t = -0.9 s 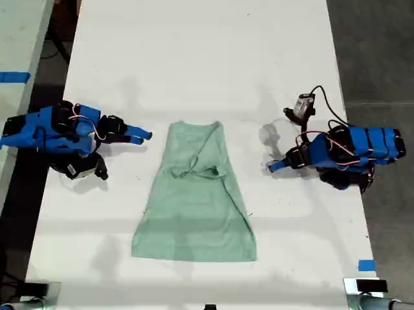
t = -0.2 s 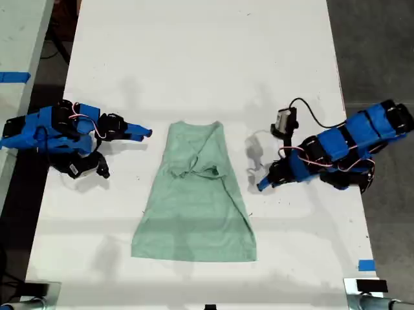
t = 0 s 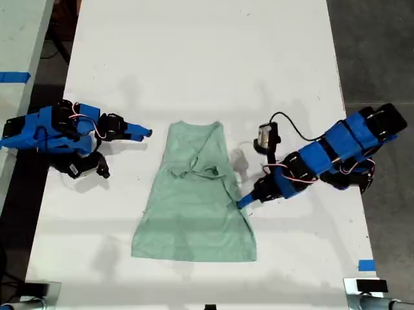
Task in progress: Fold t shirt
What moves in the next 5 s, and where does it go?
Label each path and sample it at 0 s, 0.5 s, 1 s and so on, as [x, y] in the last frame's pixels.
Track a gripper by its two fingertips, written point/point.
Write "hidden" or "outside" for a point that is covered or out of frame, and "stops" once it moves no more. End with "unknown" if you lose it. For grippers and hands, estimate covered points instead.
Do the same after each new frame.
light green t-shirt: [195, 197] [195, 197] [195, 197] [195, 196] [184, 198] stops
robot's right gripper: [259, 198]/[243, 200] [258, 225]/[243, 228] [254, 226]/[251, 227] [249, 225]/[247, 226] [204, 223]/[203, 224] [190, 225]/[181, 234] [239, 182]/[233, 185] [281, 173]/[280, 173] [280, 169]/[278, 169] [279, 172]/[278, 173] [279, 172]/[278, 173]

